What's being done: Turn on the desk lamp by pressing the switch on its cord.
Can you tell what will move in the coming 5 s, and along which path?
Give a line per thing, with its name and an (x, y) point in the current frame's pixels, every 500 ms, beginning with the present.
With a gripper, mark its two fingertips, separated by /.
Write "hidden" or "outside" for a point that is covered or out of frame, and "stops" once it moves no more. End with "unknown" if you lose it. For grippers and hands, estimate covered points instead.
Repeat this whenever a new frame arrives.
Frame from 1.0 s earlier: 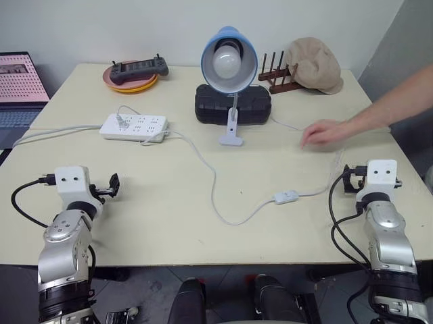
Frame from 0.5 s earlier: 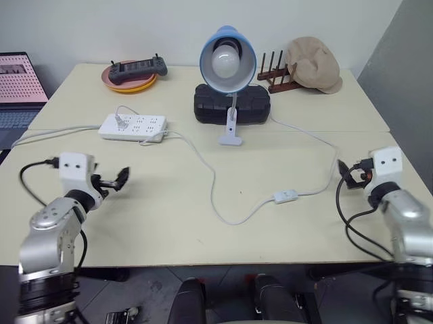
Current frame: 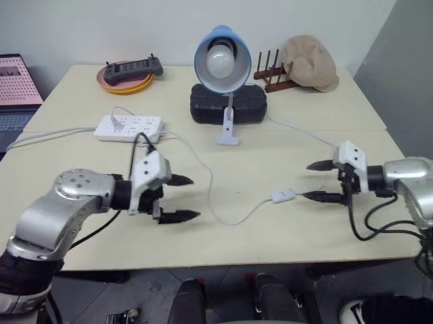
white inline cord switch: (286, 196) (282, 190) (279, 184) (267, 159) (250, 145) (243, 150) (240, 152) (238, 153) (237, 151) (248, 177) (249, 176)
left gripper: (200, 213)/(194, 182) (208, 212)/(199, 181) (215, 211)/(205, 180) (229, 176)/(212, 161) (242, 158)/(227, 162) (249, 141)/(238, 148) (247, 145)/(240, 151) (242, 148)/(237, 154) (237, 158)/(229, 159) (183, 173)/(160, 154) (173, 173)/(153, 150)
right gripper: (302, 194)/(306, 168) (294, 192)/(297, 171) (285, 190)/(289, 174) (267, 169)/(273, 158) (249, 156)/(257, 145) (241, 161)/(251, 149) (239, 163)/(249, 151) (238, 164)/(247, 151) (238, 161)/(247, 149) (250, 184)/(255, 173) (262, 187)/(268, 161)

